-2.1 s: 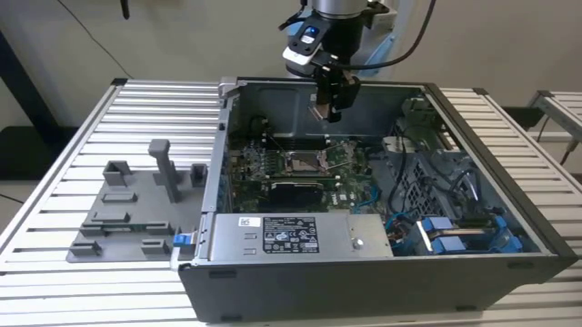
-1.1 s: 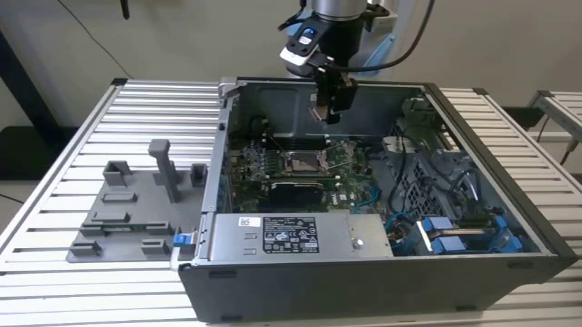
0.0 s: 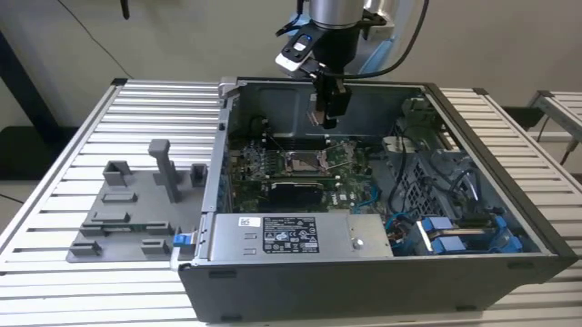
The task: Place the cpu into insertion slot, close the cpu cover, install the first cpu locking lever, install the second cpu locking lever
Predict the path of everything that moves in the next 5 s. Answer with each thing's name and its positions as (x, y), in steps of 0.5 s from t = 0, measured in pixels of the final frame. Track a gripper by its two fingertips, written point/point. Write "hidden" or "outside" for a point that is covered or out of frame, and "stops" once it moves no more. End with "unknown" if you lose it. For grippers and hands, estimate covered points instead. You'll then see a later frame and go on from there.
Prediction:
square CPU chip: (320, 117) (318, 119) (317, 121) (316, 124) (314, 127) (311, 129) (309, 132) (308, 136) (308, 139) (308, 142) (308, 144)
gripper: (329, 127)/(322, 113) (326, 129)/(320, 115) (324, 132)/(319, 117) (322, 134)/(318, 119) (319, 136)/(315, 122) (315, 138)/(312, 124) (312, 142)/(309, 127) (312, 145)/(309, 131) (312, 149)/(309, 134) stops

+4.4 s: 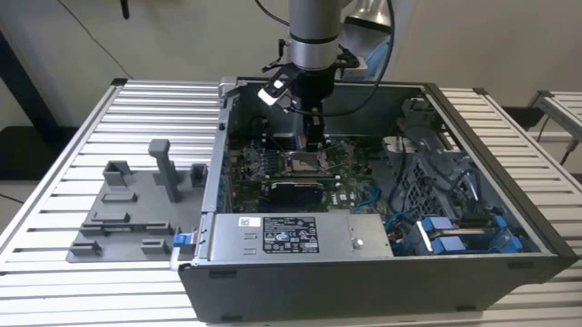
square CPU chip: (308, 142) (308, 143) (308, 145) (307, 147) (307, 149) (306, 151) (305, 153) (305, 155) (305, 157) stops
gripper: (312, 151)/(309, 137) (312, 152)/(309, 137) (311, 154)/(308, 139) (311, 157)/(308, 142) (310, 159)/(307, 144) (308, 162)/(305, 147) (307, 163)/(304, 149) (307, 165)/(304, 151) stops

